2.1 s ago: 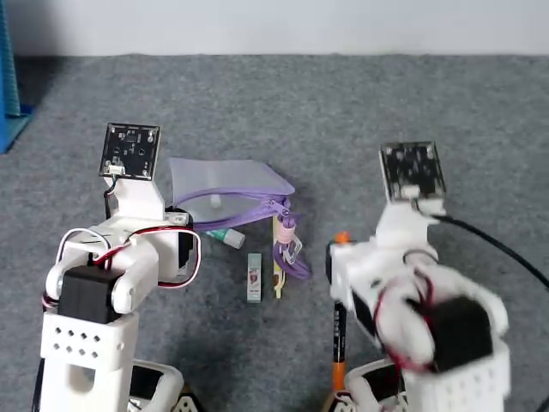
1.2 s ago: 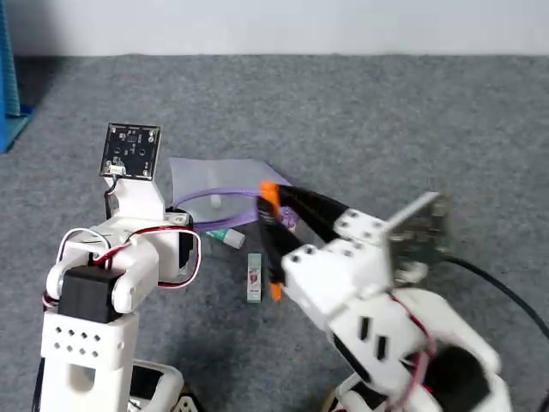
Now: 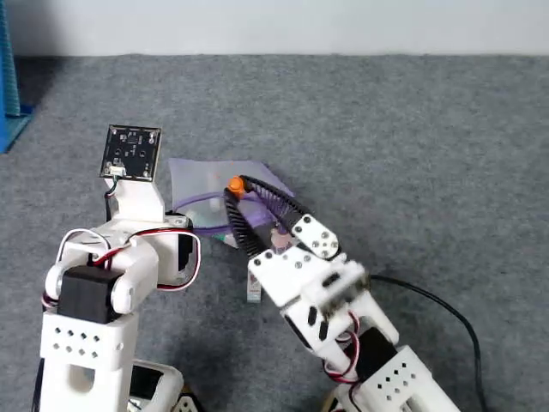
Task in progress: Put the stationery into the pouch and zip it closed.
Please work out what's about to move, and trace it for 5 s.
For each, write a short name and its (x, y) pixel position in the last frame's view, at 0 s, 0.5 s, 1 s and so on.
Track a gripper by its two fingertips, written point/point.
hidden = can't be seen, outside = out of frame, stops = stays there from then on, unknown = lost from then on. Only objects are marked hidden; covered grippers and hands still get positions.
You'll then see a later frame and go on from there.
purple mesh zipper pouch: (226, 196) (218, 196) (182, 196) (178, 198) (178, 198) (178, 199) (178, 201) (179, 202) (181, 203) (182, 203) (187, 211)
orange and black pen: (232, 196) (204, 200) (175, 198) (167, 202) (167, 202) (167, 203) (166, 204) (167, 205) (169, 206) (170, 206) (174, 210)
yellow pen: hidden (278, 245) (278, 245) (278, 245) (279, 243) (281, 254) (284, 274) (260, 266) (223, 222) (203, 186) (198, 186)
white pen: (213, 191) (190, 201) (161, 198) (152, 203) (152, 203) (152, 204) (152, 206) (153, 207) (155, 207) (156, 207) (161, 213)
left gripper: (168, 218)/(173, 221) (158, 216)/(163, 219) (116, 209)/(121, 212) (112, 212)/(117, 215) (112, 212)/(117, 215) (112, 213)/(117, 216) (112, 215)/(117, 218) (114, 215)/(119, 219) (119, 217)/(124, 221) (122, 219)/(127, 222) (105, 221)/(119, 221)
right gripper: (226, 191)/(242, 178) (277, 191)/(332, 171) (300, 213)/(333, 208) (276, 214)/(302, 212) (277, 210)/(292, 209) (276, 214)/(288, 213) (275, 223)/(288, 221) (249, 215)/(264, 208) (216, 187)/(232, 174) (198, 166)/(216, 151) (213, 177)/(234, 165)

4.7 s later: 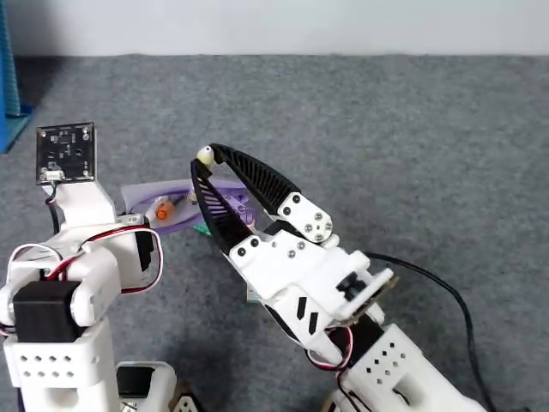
purple mesh zipper pouch: (182, 203) (191, 216) (200, 229) (199, 239) (188, 244) (178, 245) stops
orange and black pen: (170, 206) (176, 213) (183, 220) (180, 225) (167, 231) (155, 237) (155, 237) (155, 237) (155, 237) hidden hidden
yellow pen: (199, 177) (197, 193) (195, 208) (190, 218) (177, 223) (164, 227) stops
white pen: (156, 207) (164, 217) (172, 228) (170, 234) (157, 240) (147, 245) (147, 245) hidden hidden hidden hidden
left gripper: (122, 219)/(127, 222) (94, 223)/(113, 219) (67, 227)/(100, 217) (58, 234)/(101, 225) (82, 253)/(131, 262) (133, 286)/(182, 318) (129, 269)/(179, 297) (128, 258)/(175, 282) (129, 256)/(173, 276) (128, 258)/(173, 280) (127, 261)/(172, 286)
right gripper: (194, 161)/(212, 145) (225, 188)/(249, 178) (257, 215)/(286, 210) (277, 236)/(309, 233) (297, 257)/(328, 254) (313, 279)/(344, 276) (290, 298)/(316, 284) (270, 304)/(293, 287) (262, 297)/(279, 285) (259, 288)/(273, 279) (256, 278)/(269, 270)

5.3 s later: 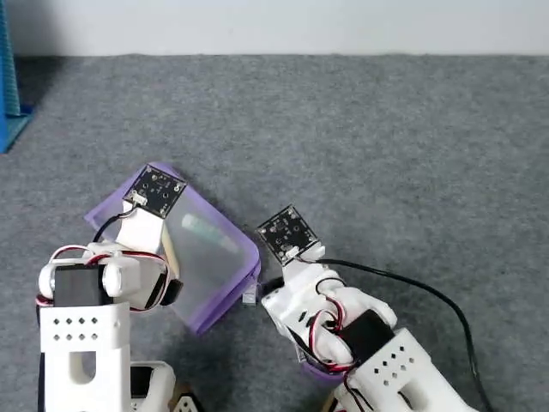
purple mesh zipper pouch: (178, 245) (178, 245) (178, 245) (176, 238) (169, 231) (165, 232) (161, 236) (149, 237) (139, 239) (137, 245) (137, 245)
orange and black pen: hidden hidden hidden (150, 233) hidden hidden hidden hidden (121, 243) (119, 248) (119, 250)
yellow pen: (164, 227) (164, 227) (164, 227) (161, 225) (158, 224) (158, 227) (157, 230) (142, 236) (130, 242) (130, 246) (130, 246)
left gripper: (127, 261)/(178, 287) (127, 261)/(178, 287) (127, 261)/(178, 287) (160, 272)/(187, 287) (186, 279)/(196, 285) (171, 272)/(180, 277) (143, 265)/(150, 269) (120, 268)/(126, 272) (101, 271)/(107, 275) (100, 274)/(106, 279) (100, 276)/(106, 281)
right gripper: (264, 288)/(282, 278) (263, 307)/(285, 289) (261, 300)/(277, 288) (254, 276)/(270, 266) (237, 256)/(255, 246) (227, 246)/(246, 236) (227, 241)/(248, 228) (240, 246)/(272, 228) (250, 249)/(291, 229) (253, 246)/(286, 237) (250, 262)/(279, 252)

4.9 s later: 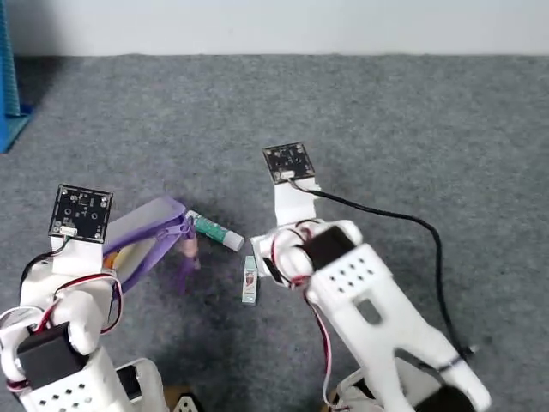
purple mesh zipper pouch: (137, 245) (137, 245) (137, 245) (137, 245) (137, 245) (137, 245) (128, 230) (147, 223) (155, 232) (161, 244) (149, 253)
orange and black pen: (119, 250) (119, 250) (119, 250) (119, 250) (119, 250) (119, 250) (108, 237) (122, 234) (130, 241) (135, 250) (125, 256)
yellow pen: (130, 246) (130, 246) (130, 246) (130, 246) (130, 246) (130, 246) (118, 235) (134, 231) (141, 239) (145, 250) (135, 258)
small rectangular eraser: (250, 280) (250, 280) (251, 282) (255, 288) (241, 282) (200, 262) (174, 232) (159, 237) hidden hidden (150, 251)
left gripper: (100, 276)/(106, 281) (100, 276)/(106, 281) (100, 276)/(106, 281) (100, 276)/(106, 281) (100, 276)/(106, 281) (100, 276)/(106, 281) (89, 267)/(95, 272) (101, 265)/(107, 270) (108, 268)/(114, 272) (114, 272)/(120, 276) (103, 274)/(109, 279)
right gripper: (252, 260)/(281, 249) (242, 267)/(269, 259) (241, 270)/(264, 264) (248, 272)/(265, 268) (232, 262)/(249, 254) (189, 234)/(204, 218) (162, 207)/(175, 188) (143, 237)/(155, 215) (147, 243)/(170, 209) (154, 244)/(193, 194) (180, 228)/(214, 181)

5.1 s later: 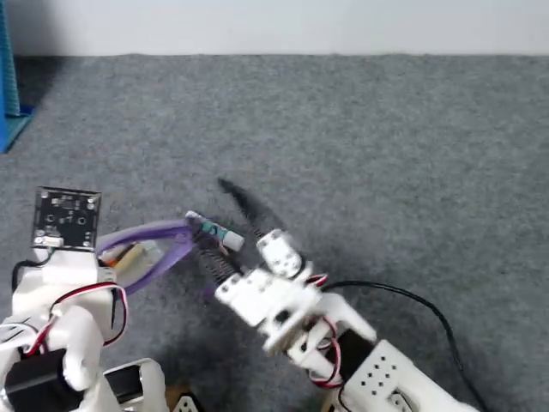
green and white glue stick: (214, 230) (214, 230) (213, 230) (209, 229) (205, 227) (202, 228) (203, 226) (218, 234) (240, 249) (262, 264) (273, 272)
right gripper: (190, 220)/(219, 179) (249, 220)/(287, 200) (247, 238)/(283, 223) (223, 243)/(251, 223) (205, 243)/(226, 222) (199, 238)/(216, 222) (199, 235)/(214, 221) (211, 240)/(226, 227) (230, 251)/(245, 238) (249, 261)/(264, 250) (259, 267)/(274, 257)

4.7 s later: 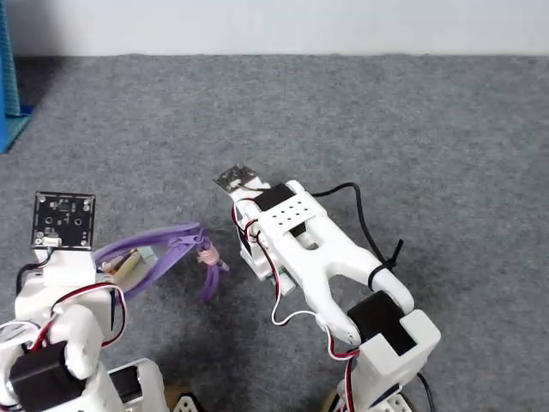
purple mesh zipper pouch: (142, 257) (142, 257) (142, 257) (157, 258) (173, 259) (178, 259) stops
orange and black pen: (119, 263) (119, 263) (119, 263) (132, 261) (145, 260) stops
yellow pen: (128, 266) (128, 266) (128, 266) (141, 264) (154, 263) (159, 264) stops
white pen: (112, 262) (112, 262) (112, 262) (124, 260) (137, 258) (142, 257) stops
small rectangular eraser: (148, 255) (148, 256) (148, 256) (164, 257) (179, 259) (184, 260) hidden hidden (184, 260) stops
green and white glue stick: (271, 270) (274, 273) (280, 282) (289, 292) (269, 285) (227, 264) (189, 249) (174, 255) (167, 262) stops
left gripper: (96, 277)/(102, 282) (96, 277)/(102, 282) (96, 277)/(102, 282) (109, 275)/(115, 279) (123, 273)/(129, 277) stops
right gripper: (256, 265)/(272, 254) (260, 268)/(276, 258) (266, 275)/(282, 264) (272, 283)/(288, 272) (251, 281)/(272, 264) (208, 267)/(231, 242) (171, 254)/(191, 227) (163, 259)/(187, 225) (178, 265)/(207, 224) (206, 265)/(230, 239) (234, 265)/(253, 253)

